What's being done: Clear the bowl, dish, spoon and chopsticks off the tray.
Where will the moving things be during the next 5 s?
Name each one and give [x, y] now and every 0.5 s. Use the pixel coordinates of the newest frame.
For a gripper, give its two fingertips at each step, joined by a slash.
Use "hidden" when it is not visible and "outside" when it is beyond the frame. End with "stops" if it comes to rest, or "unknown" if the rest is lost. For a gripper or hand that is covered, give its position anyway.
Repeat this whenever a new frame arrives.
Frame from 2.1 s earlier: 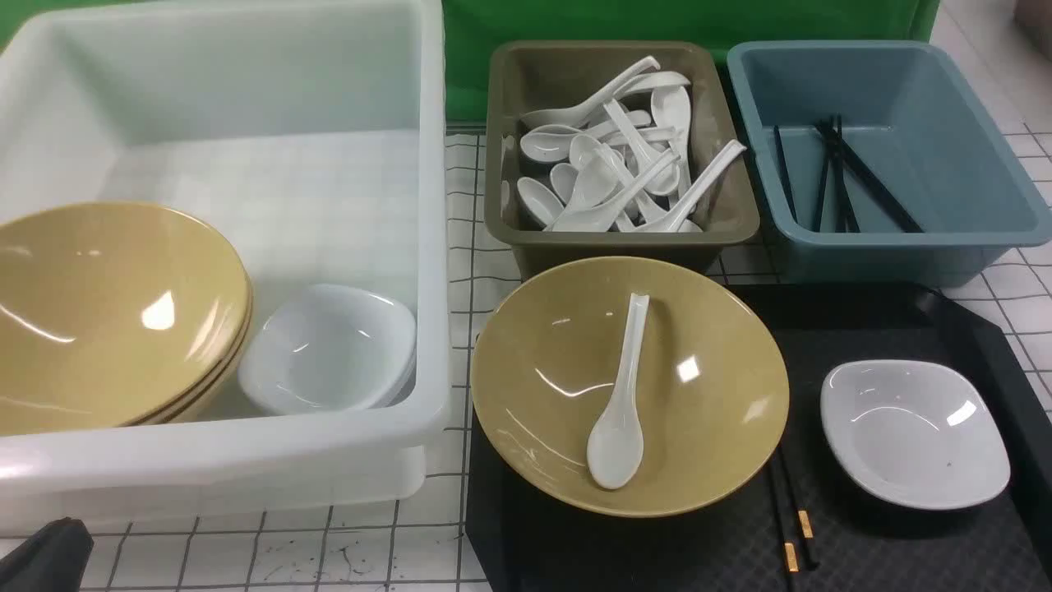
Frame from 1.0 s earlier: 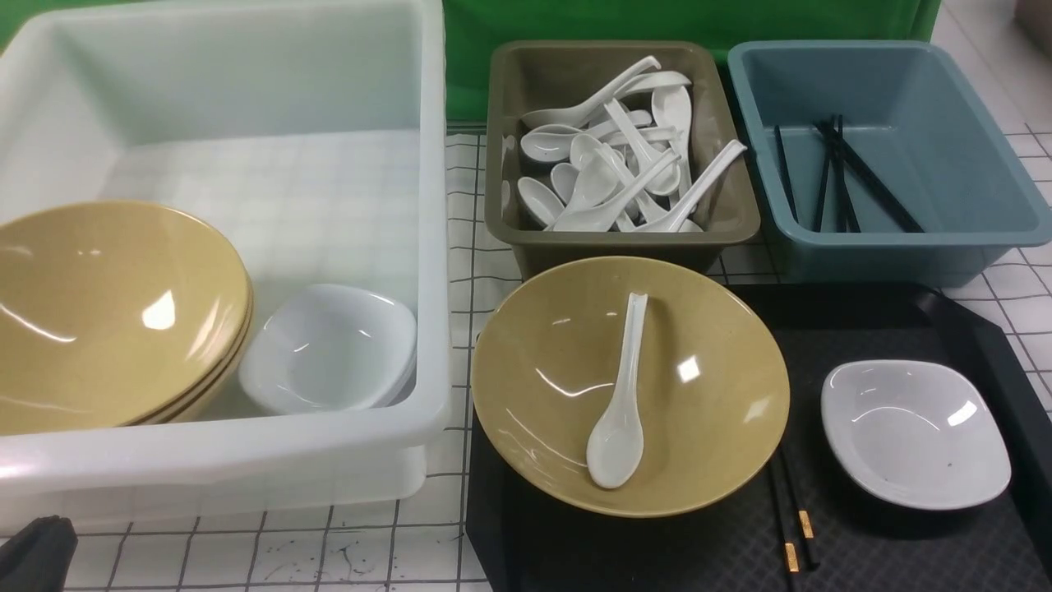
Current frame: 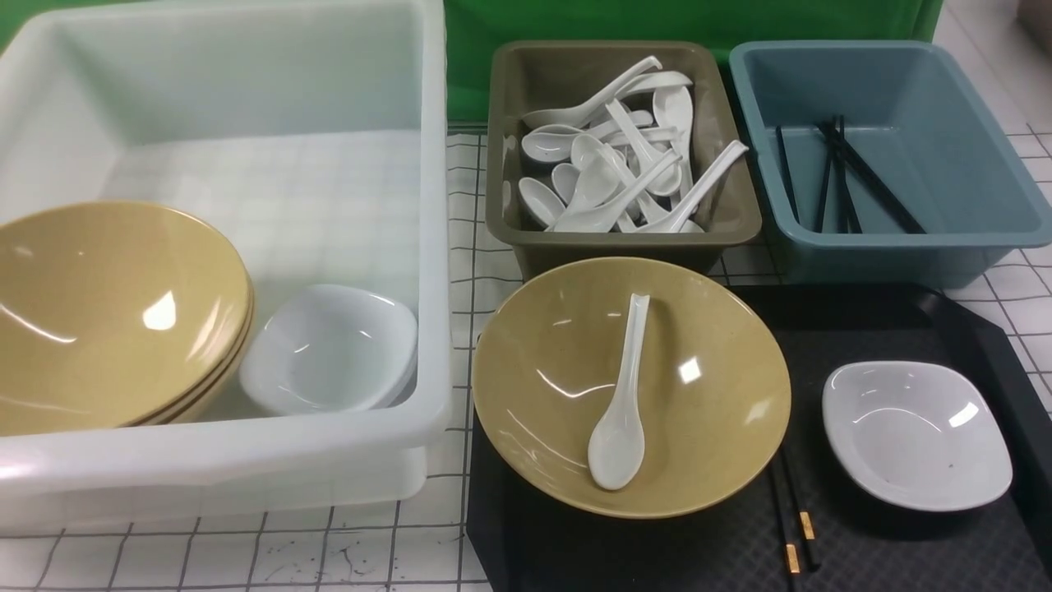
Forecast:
white soup spoon: [620, 408] [620, 408] [620, 408] [618, 407] [613, 370] [613, 200] hidden hidden hidden hidden hidden
large tan bowl: [630, 385] [630, 385] [630, 385] [630, 385] [630, 385] [630, 385] [630, 385] [648, 393] [682, 407] [523, 367] [235, 290]
robot's left gripper: outside [260, 200]/[261, 200] [604, 337]/[614, 343] [589, 349]/[644, 385] [636, 349]/[640, 351] [660, 19]/[664, 20] [566, 101]/[613, 126] [527, 253]/[570, 291] [568, 331]/[596, 356] [611, 163]/[614, 166] outside
robot's right gripper: outside outside [1045, 524]/[1050, 521] [1029, 513]/[1034, 511] [1023, 510]/[1028, 509] [1021, 509]/[1027, 507] [1018, 510]/[1025, 507] [991, 524]/[997, 521] stops

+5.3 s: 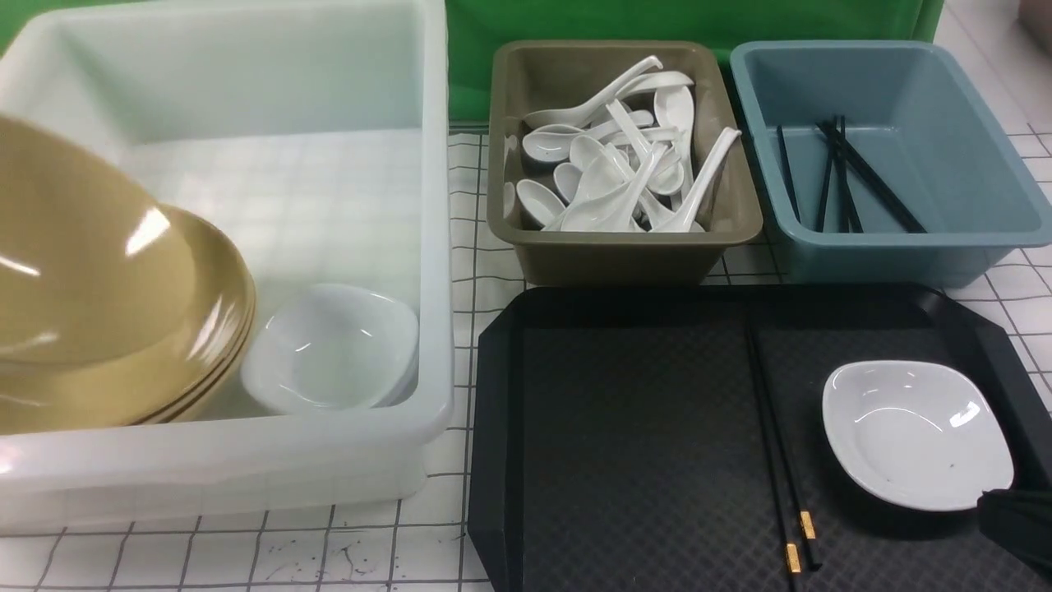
large tan bowl: [62, 243] [93, 277] [112, 298] stops
small white dish: [916, 434] [916, 434] [916, 434] [916, 434] [900, 438] [887, 440] [612, 330] [358, 274] [357, 290] [348, 310] [340, 330]
robot's left gripper: outside outside outside [80, 328]/[81, 328] [47, 385]/[47, 385] [54, 374]/[54, 374] [57, 364]/[58, 364] [61, 365]/[61, 365] [68, 369]/[68, 369] [57, 372]/[57, 372] [39, 374]/[39, 374]
robot's right gripper: [991, 516]/[998, 513] [992, 514]/[998, 511] [969, 518]/[992, 507] [872, 438]/[888, 432] [891, 393]/[924, 383] [921, 444]/[955, 441] [814, 220]/[822, 219] [407, 219]/[415, 215] [381, 255]/[408, 242] [427, 126]/[481, 89] [791, 420]/[839, 396]

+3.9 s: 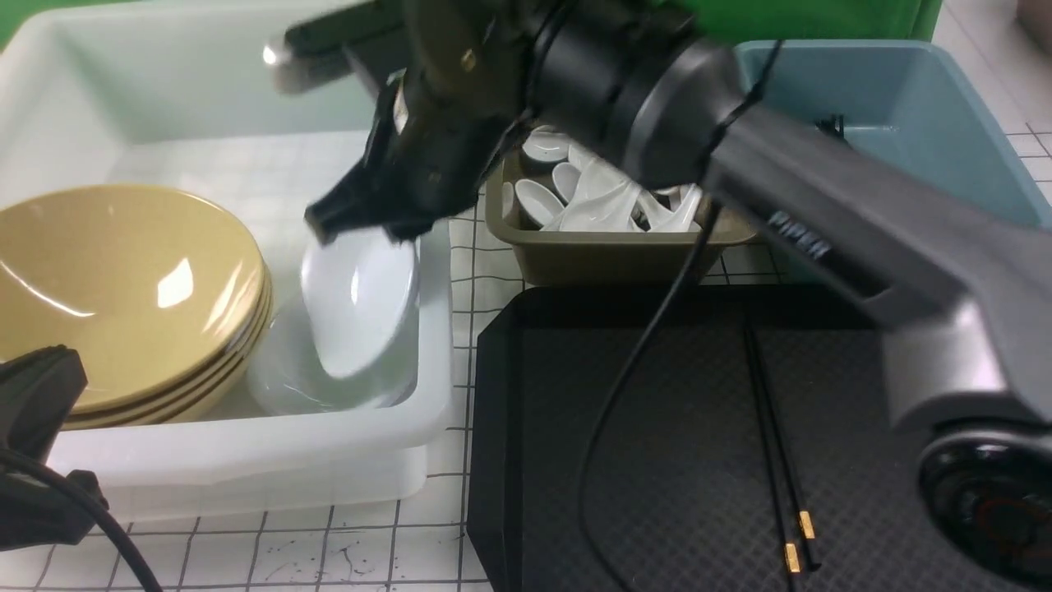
small white dish: [358, 286] [350, 306] [342, 326] [334, 345] stops
black chopstick with gold band: [781, 447] [781, 447] [781, 447] [781, 447] [868, 404] [913, 255] [880, 111] [850, 173] stops
black chopstick with gold band: [771, 464] [771, 464] [771, 464] [771, 464] [724, 494] [695, 517] [694, 526] [694, 526] [700, 510] [723, 479] [756, 386]
robot's left gripper: [67, 369]/[67, 369] [65, 373]/[66, 373] [35, 371]/[35, 371] [48, 374]/[48, 374] [48, 374]/[48, 374] [46, 371]/[46, 371] [54, 386]/[54, 386] [49, 377]/[49, 377] stops
robot's right gripper: [392, 232]/[411, 223] [373, 197]/[426, 163] [788, 374]/[835, 348] [791, 498]/[838, 478] [850, 512]/[859, 507] [910, 159]/[923, 152] [871, 161]/[911, 160] [813, 438]/[832, 420] [771, 567]/[792, 536] [781, 564]/[787, 554] [849, 183]/[860, 177]

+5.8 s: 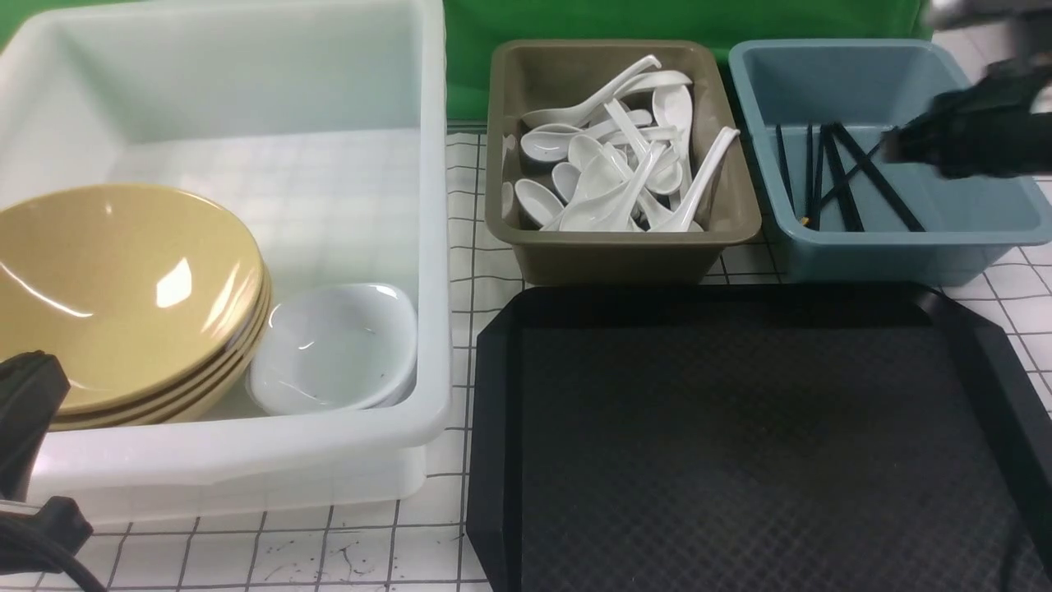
robot's left gripper: [47, 374]/[47, 374] [47, 374]/[47, 374] [53, 386]/[53, 386] [60, 400]/[60, 400] [60, 400]/[60, 400] outside [63, 534]/[63, 534] [70, 541]/[70, 541] stops
robot's right gripper: [910, 139]/[935, 135] outside outside outside outside outside outside stops

